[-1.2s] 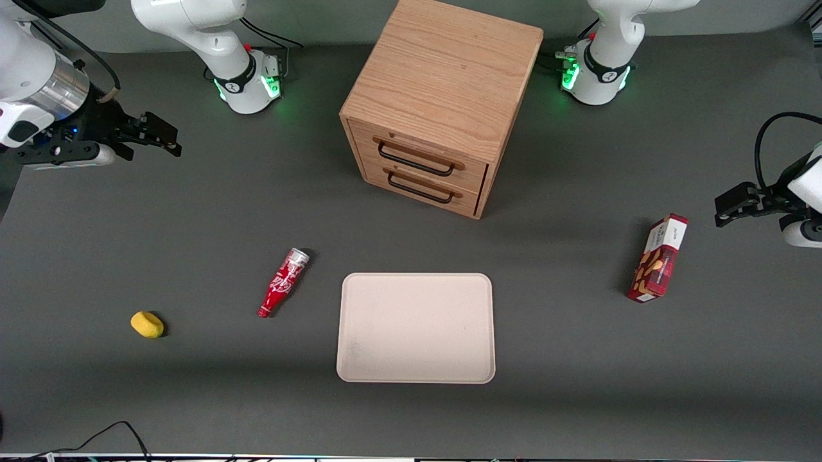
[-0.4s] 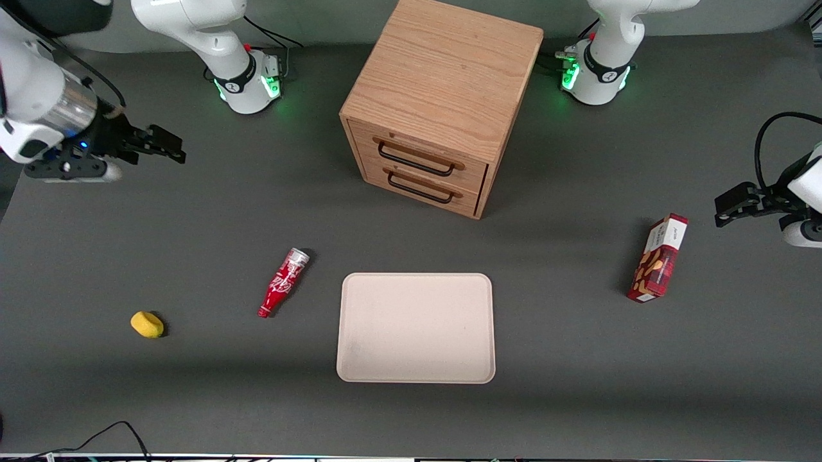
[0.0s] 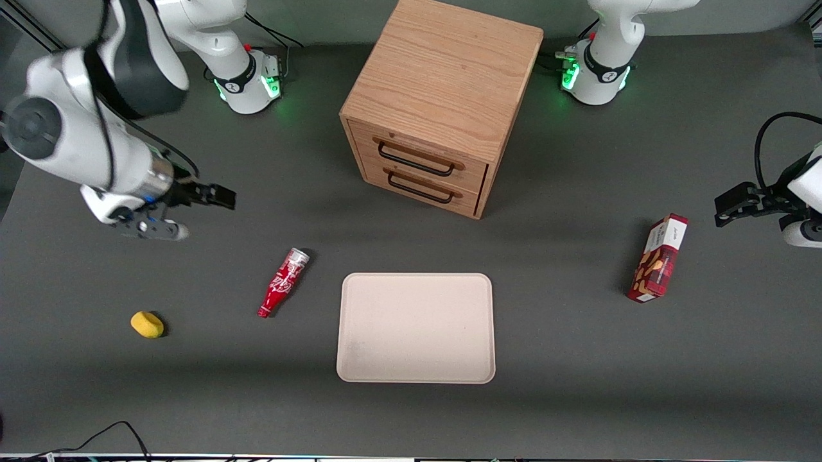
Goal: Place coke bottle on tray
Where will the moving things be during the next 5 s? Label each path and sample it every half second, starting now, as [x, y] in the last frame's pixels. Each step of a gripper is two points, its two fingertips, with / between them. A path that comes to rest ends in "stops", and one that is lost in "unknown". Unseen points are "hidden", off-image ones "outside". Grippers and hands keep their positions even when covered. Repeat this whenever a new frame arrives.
red coke bottle: [284, 281] [284, 281] [284, 281] [284, 281] [284, 281] [284, 281] [282, 282] [277, 281] [250, 250] [194, 212] [185, 204]
gripper: [194, 204]/[234, 207] [249, 249]/[283, 260] [267, 268]/[297, 283] [272, 273]/[301, 287] [272, 272]/[301, 287] [274, 273]/[299, 286] [277, 277]/[294, 286] [270, 276]/[287, 285] [244, 242]/[264, 252] [179, 195]/[204, 201] [157, 191]/[184, 193]

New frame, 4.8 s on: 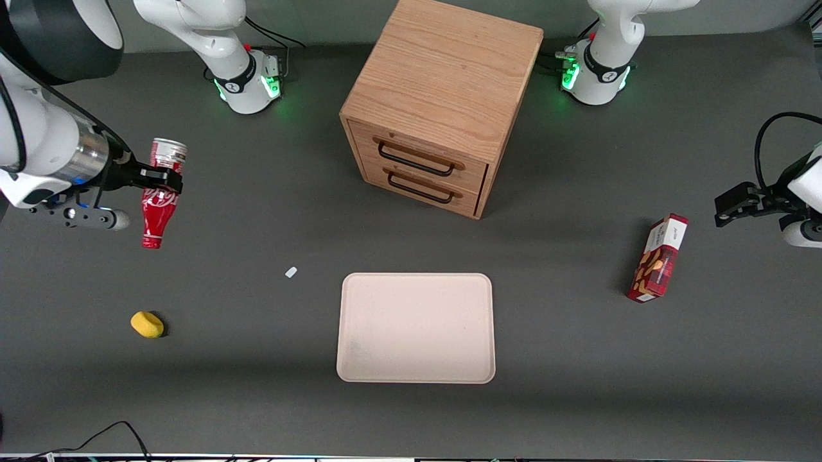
red coke bottle: [161, 191] [216, 221] [296, 271] [342, 305] [358, 320] stops
gripper: [151, 184]/[178, 188] [206, 215]/[233, 214] [291, 266]/[316, 266] [340, 303]/[362, 303] [347, 315]/[367, 315] [347, 320]/[368, 320] [340, 321]/[368, 321] [333, 322]/[369, 322] [333, 322]/[369, 323] [298, 284]/[338, 284] [210, 224]/[254, 222]

